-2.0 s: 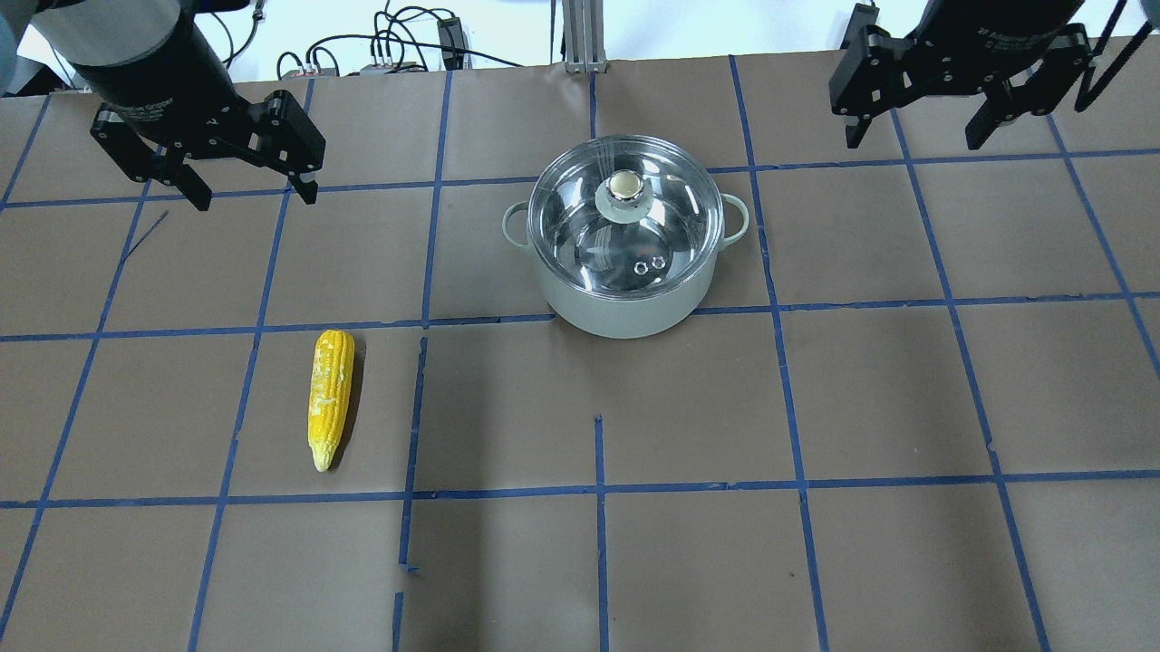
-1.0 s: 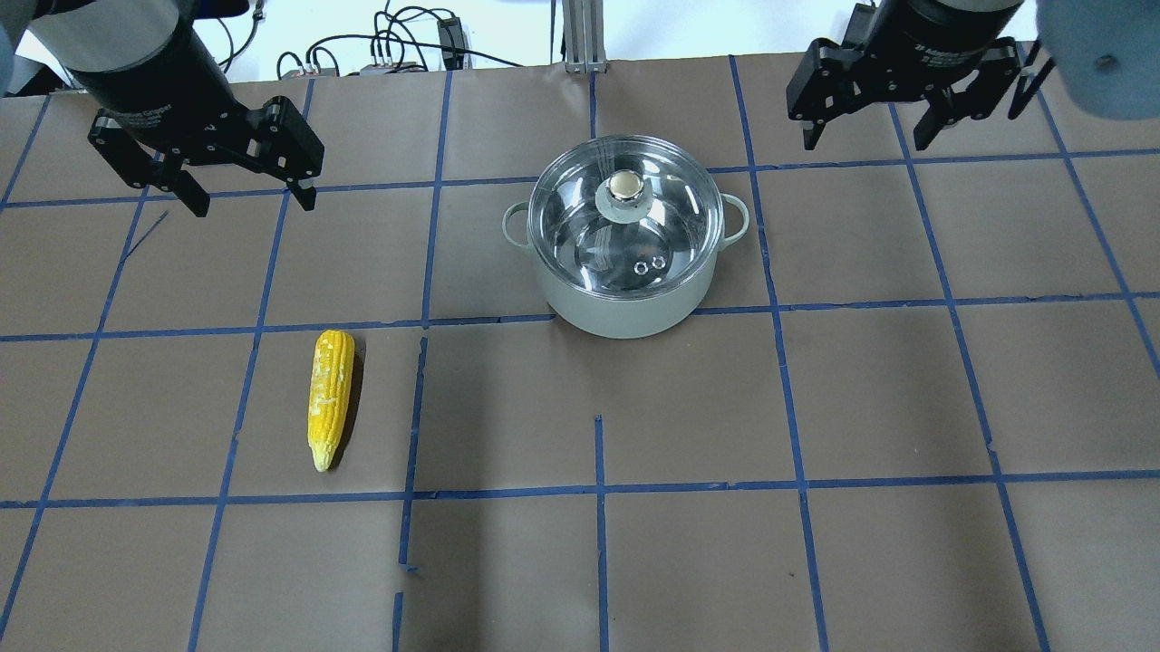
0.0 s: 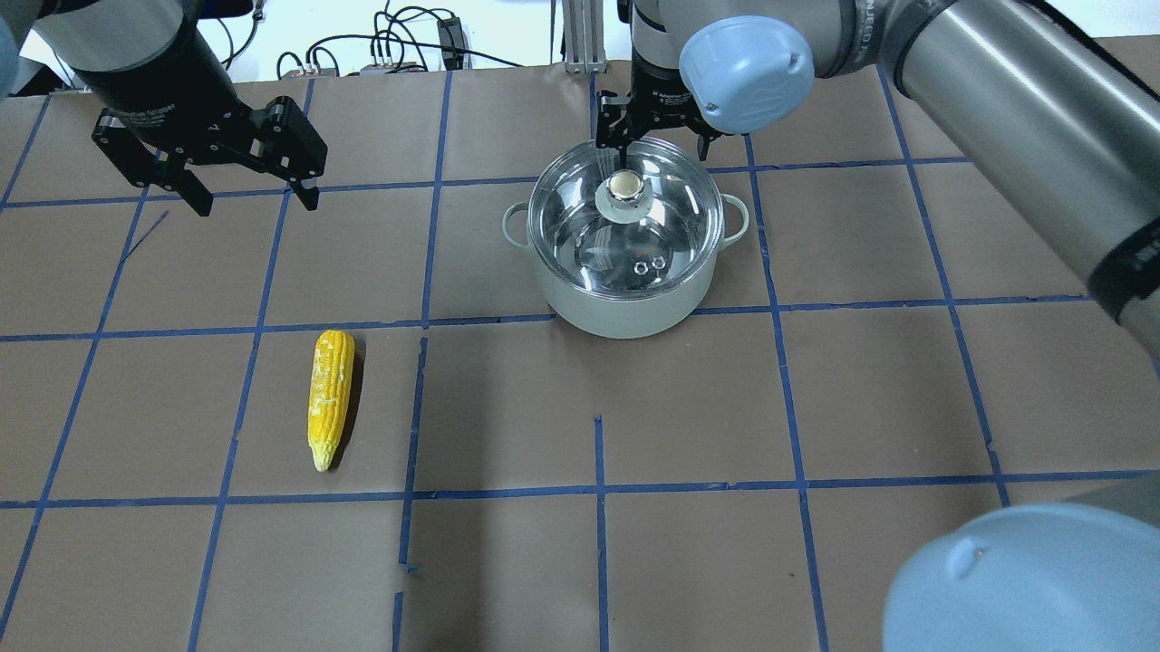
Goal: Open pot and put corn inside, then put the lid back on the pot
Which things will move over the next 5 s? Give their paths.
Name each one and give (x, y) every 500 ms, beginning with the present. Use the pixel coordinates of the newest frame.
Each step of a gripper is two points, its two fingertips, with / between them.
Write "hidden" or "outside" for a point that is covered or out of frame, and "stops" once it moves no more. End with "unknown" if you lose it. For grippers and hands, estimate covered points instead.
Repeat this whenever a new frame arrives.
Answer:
glass pot lid: (625, 216) (625, 216) (625, 216) (625, 216) (626, 216) (635, 204) (651, 165) (749, 99) (890, 69) (914, 113) (919, 166)
robot's left gripper: (211, 207)/(310, 201) (210, 209)/(309, 203) (210, 209)/(309, 204) (205, 207)/(305, 202) (206, 211)/(305, 205) (206, 211)/(306, 205) (205, 210)/(304, 204) (206, 238)/(298, 237) (249, 318)/(321, 316) (291, 364)/(355, 363) (312, 374)/(359, 373)
robot's right gripper: (626, 163)/(698, 157) (604, 171)/(673, 164) (599, 177)/(667, 170) (596, 184)/(663, 176) (600, 190)/(652, 183) (609, 192)/(646, 187) (623, 143)/(664, 137) (727, 38)/(778, 29) (874, 10)/(932, 1) (871, 61)/(929, 55) (899, 123)/(955, 115)

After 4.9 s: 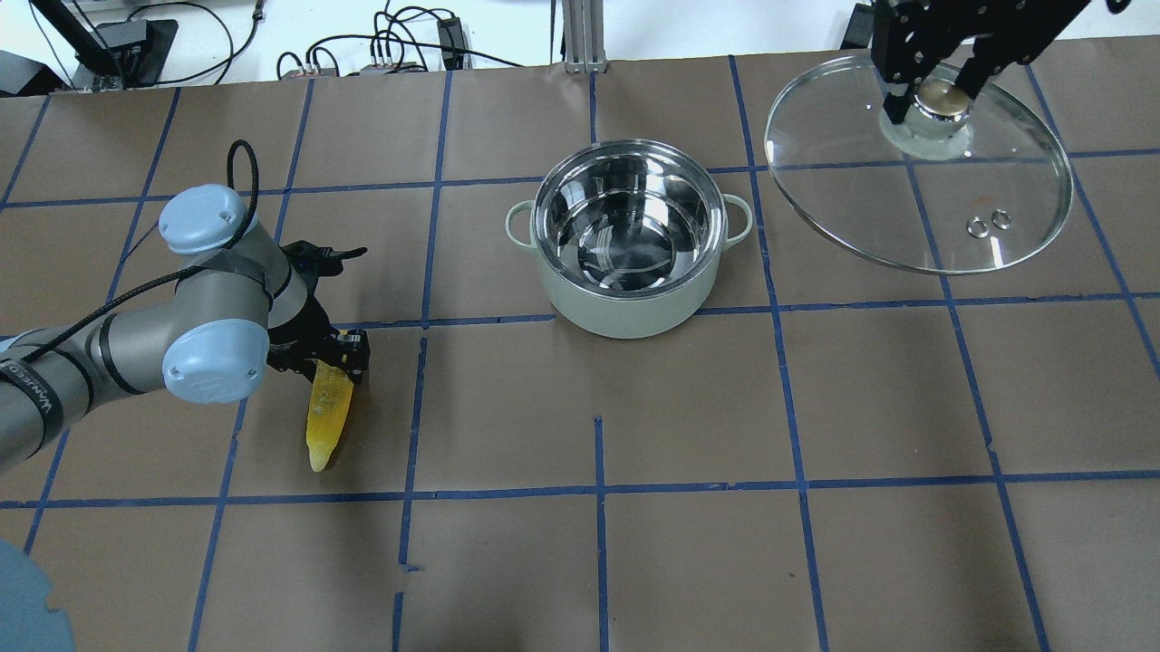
glass pot lid: (919, 165) (922, 177) (924, 190) (921, 198) (917, 205) (913, 214) (910, 224) (906, 219) (895, 217) (792, 212) (706, 215)
yellow corn cob: (330, 406) (357, 352) (383, 299) (469, 260) (556, 222) (608, 217) (640, 231) stops
robot's left gripper: (308, 374)/(361, 373) (327, 357)/(347, 356) (376, 265)/(396, 264) (493, 184)/(511, 183) (573, 172)/(591, 172) (583, 180)/(614, 182) (545, 160)/(614, 164) (405, 151)/(480, 156) (228, 212)/(321, 207) (203, 221)/(306, 215) (242, 231)/(341, 228)
robot's right gripper: (893, 117)/(949, 110) (905, 139)/(961, 132) (902, 147)/(960, 142) (901, 148)/(958, 143) (897, 155)/(954, 150) (888, 180)/(943, 175) (887, 184)/(941, 178) (883, 176)/(936, 171) (874, 179)/(927, 174) (771, 175)/(821, 173) (679, 181)/(724, 179)

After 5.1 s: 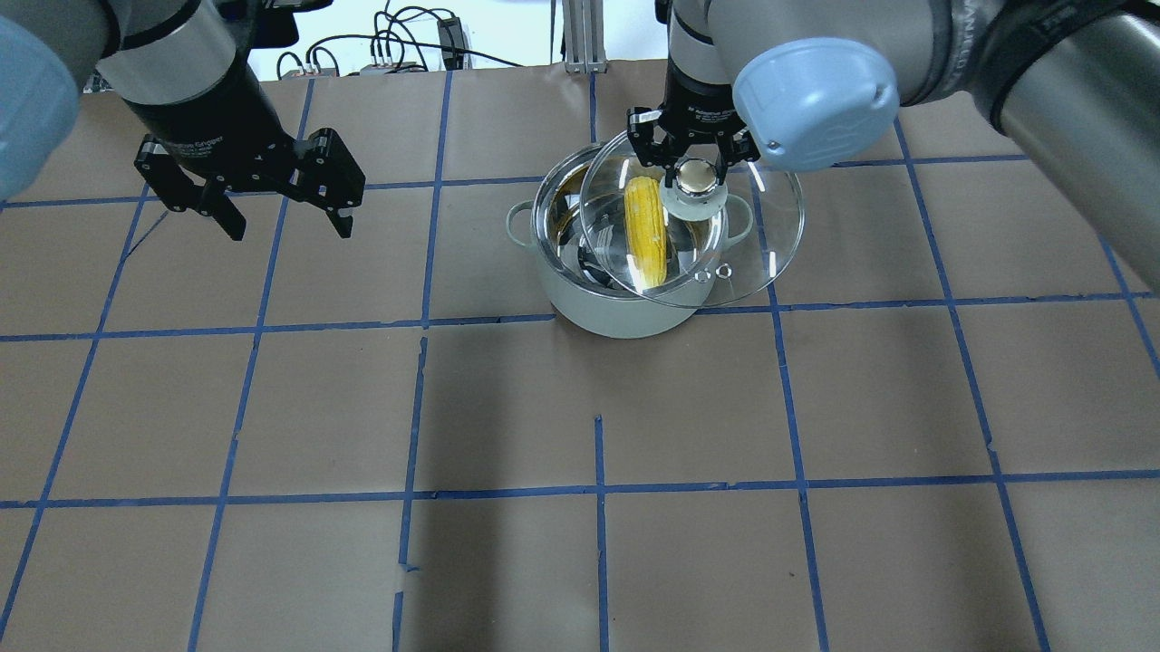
glass pot lid: (692, 216) (654, 218) (640, 219) (626, 221) (622, 221) (630, 218) stops
robot's right gripper: (671, 181)/(715, 180) (636, 184)/(677, 183) (617, 192)/(656, 191) (606, 192)/(644, 190) (605, 197)/(643, 194) (613, 195)/(651, 192) (611, 193)/(651, 190) (599, 161)/(672, 158) (652, 89)/(732, 83) (763, 47)/(856, 30) (844, 74)/(944, 58)

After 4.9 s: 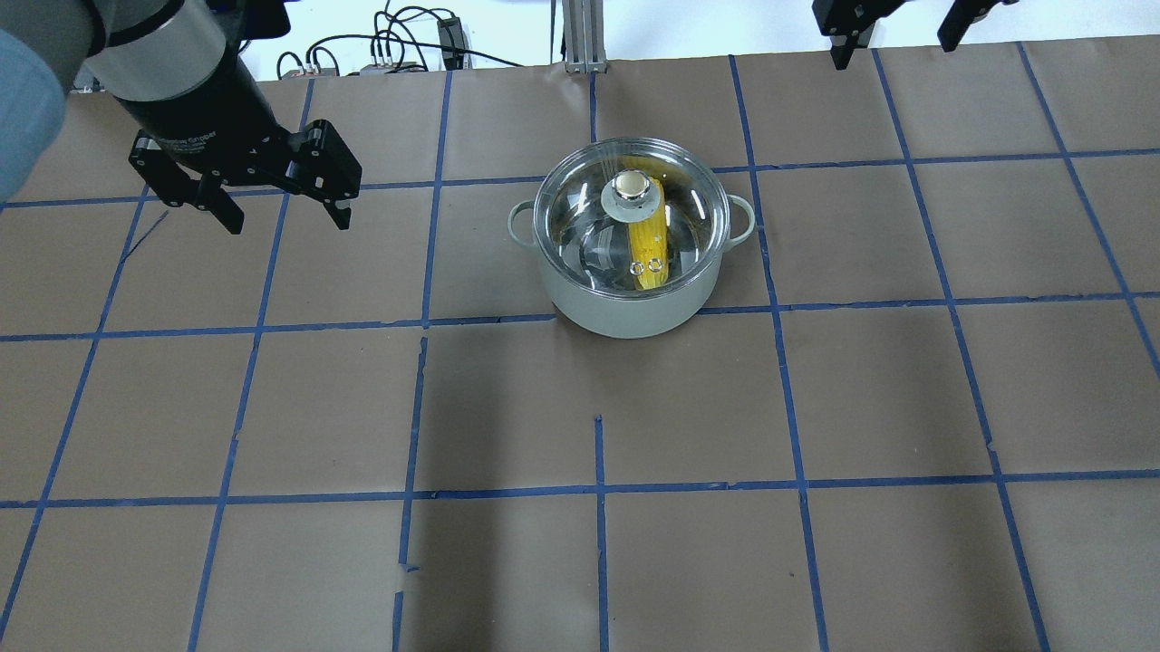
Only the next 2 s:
robot's right gripper: (839, 64)/(938, 49) (854, 123)/(955, 110) (850, 164)/(953, 155) (834, 157)/(933, 147) (826, 159)/(924, 150)

